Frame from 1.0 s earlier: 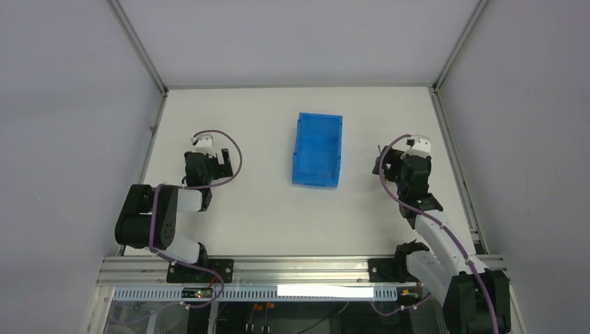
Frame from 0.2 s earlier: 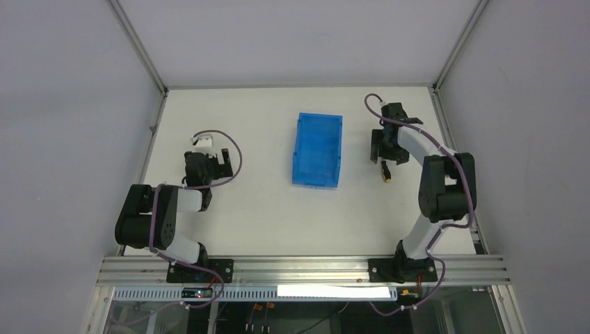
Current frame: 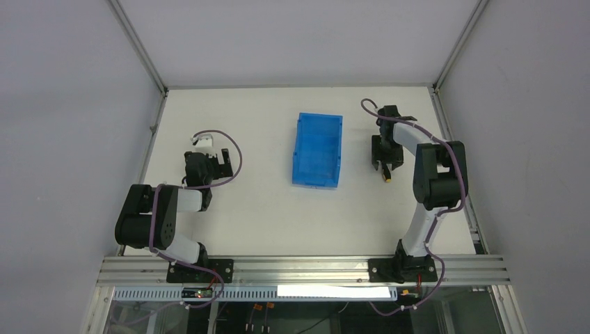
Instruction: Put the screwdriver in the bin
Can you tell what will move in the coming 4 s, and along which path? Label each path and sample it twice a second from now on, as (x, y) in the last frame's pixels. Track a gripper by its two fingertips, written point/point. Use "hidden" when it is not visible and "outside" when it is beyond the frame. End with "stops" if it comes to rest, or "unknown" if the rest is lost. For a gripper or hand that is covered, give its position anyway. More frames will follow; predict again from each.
screwdriver with black and yellow handle: (384, 165) (384, 159) (377, 124) (349, 117) (319, 139) (315, 157) stops
right gripper: (376, 170)/(394, 170) (382, 162)/(388, 162) (375, 127)/(381, 127) (347, 120)/(354, 120) (317, 143)/(324, 142) (313, 161)/(319, 160) (306, 154)/(324, 154) (328, 141)/(360, 143) (372, 140)/(412, 150)

